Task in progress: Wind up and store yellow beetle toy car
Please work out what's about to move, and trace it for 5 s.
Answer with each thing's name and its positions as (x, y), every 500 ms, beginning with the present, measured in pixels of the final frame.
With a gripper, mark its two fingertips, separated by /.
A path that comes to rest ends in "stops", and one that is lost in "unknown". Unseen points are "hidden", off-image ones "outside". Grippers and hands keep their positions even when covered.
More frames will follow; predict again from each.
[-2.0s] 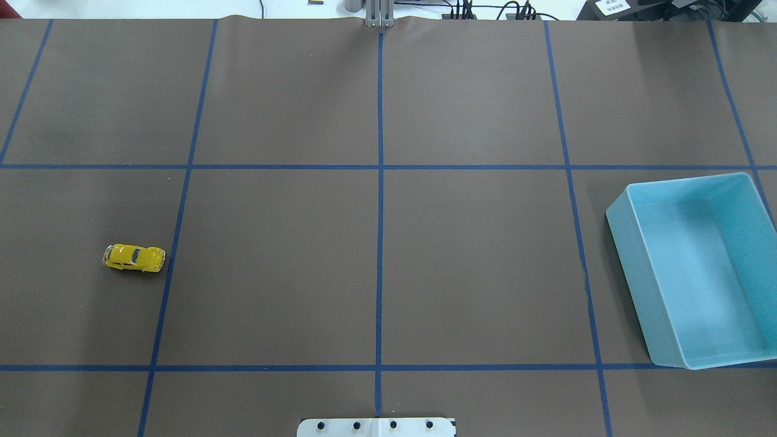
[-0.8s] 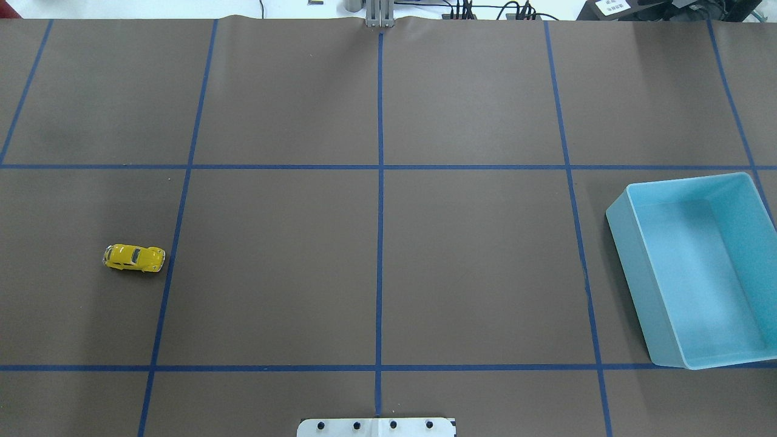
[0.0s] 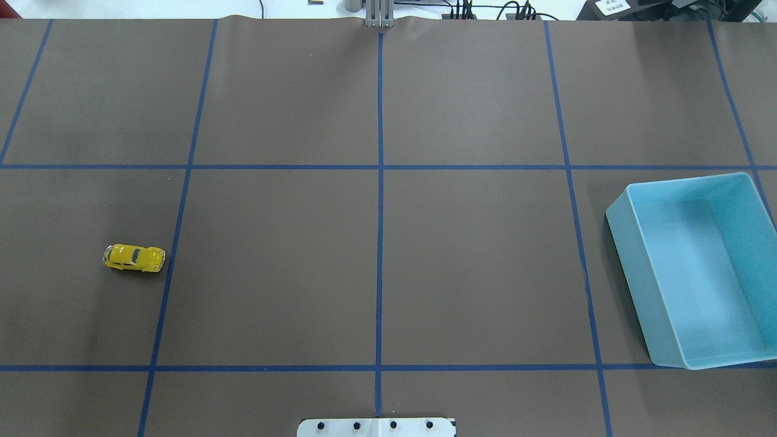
robot's left gripper: outside outside outside (36, 196)/(40, 238) (89, 222)/(85, 270) (113, 243)/(104, 291) (109, 236)/(96, 283) (117, 234)/(103, 280) (123, 233)/(111, 277) (129, 236)/(120, 270) (134, 237)/(128, 259)

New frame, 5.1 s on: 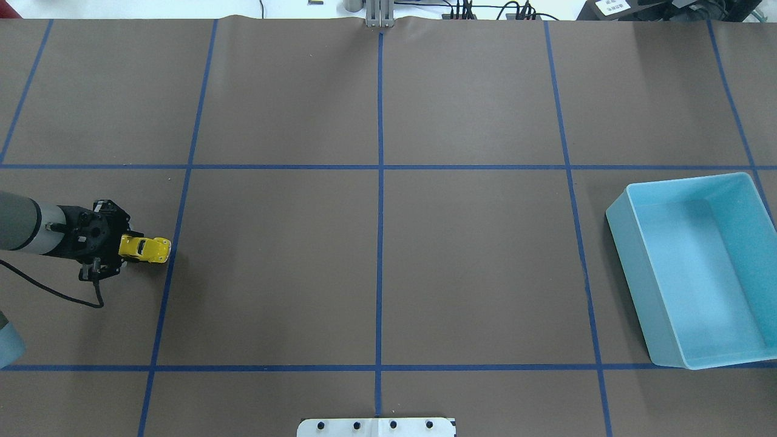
yellow beetle toy car: (143, 249) (154, 249) (161, 258) (158, 266) (154, 266) (135, 264) (122, 263) (113, 262) (104, 262) (97, 261) (89, 260)
robot's left gripper: (136, 236)/(130, 257) (147, 231)/(145, 253) (154, 244)/(150, 266) (152, 253)/(147, 275) (148, 253)/(143, 275) (130, 250)/(124, 273) (118, 249)/(112, 271) (107, 249)/(100, 271) (98, 248)/(91, 270) (91, 247)/(84, 268) (84, 245)/(76, 266)

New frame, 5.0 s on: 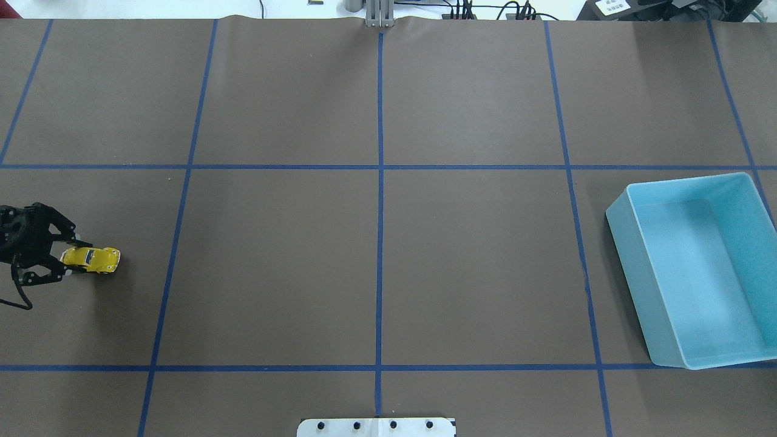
yellow beetle toy car: (90, 260) (85, 262) (83, 263) (83, 264) (132, 268) (278, 279) (344, 283) stops
robot's left gripper: (84, 245)/(77, 266) (79, 247)/(72, 268) (76, 247)/(69, 269) (73, 248)/(65, 270) (71, 234)/(56, 279) (71, 233)/(55, 278) (67, 231)/(52, 275) (57, 226)/(46, 270) outside outside outside
robot's right gripper: outside outside outside outside outside outside outside outside (746, 135)/outside (655, 143)/(692, 120) (567, 165)/(593, 135)

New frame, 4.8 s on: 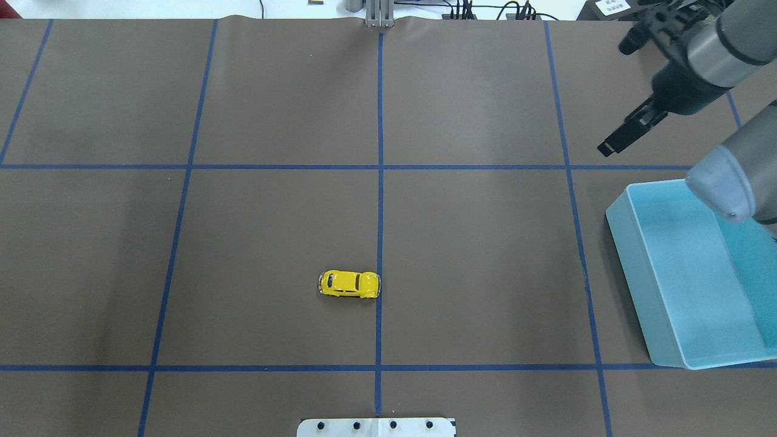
robot's right gripper: (601, 154)/(631, 126) (515, 190)/(535, 155) (449, 219)/(462, 174) (402, 282)/(412, 234) (381, 309)/(390, 260) (367, 308)/(371, 260) (347, 308)/(348, 261) (347, 309)/(348, 264) (353, 304)/(353, 259) (355, 308)/(355, 264) (355, 310)/(354, 275)

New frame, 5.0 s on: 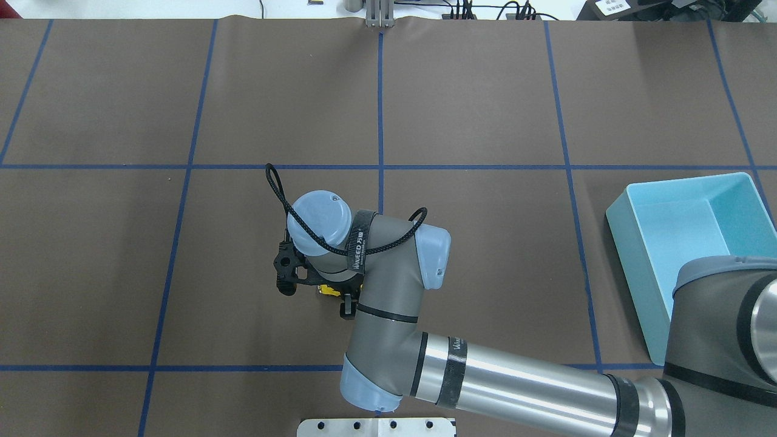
yellow beetle toy car: (350, 284) (366, 272) (434, 218) (520, 165) (634, 144) (705, 160) (733, 191) (740, 203) (723, 211) (709, 218) (709, 218)
robot's right gripper: (355, 312)/(354, 273) (355, 290)/(355, 266) (407, 226)/(407, 203) (522, 183)/(524, 160) (637, 151)/(641, 130) (723, 193)/(728, 174) (743, 223)/(748, 206) (736, 219)/(742, 202) (731, 222)/(744, 191) (751, 212)/(768, 181) outside

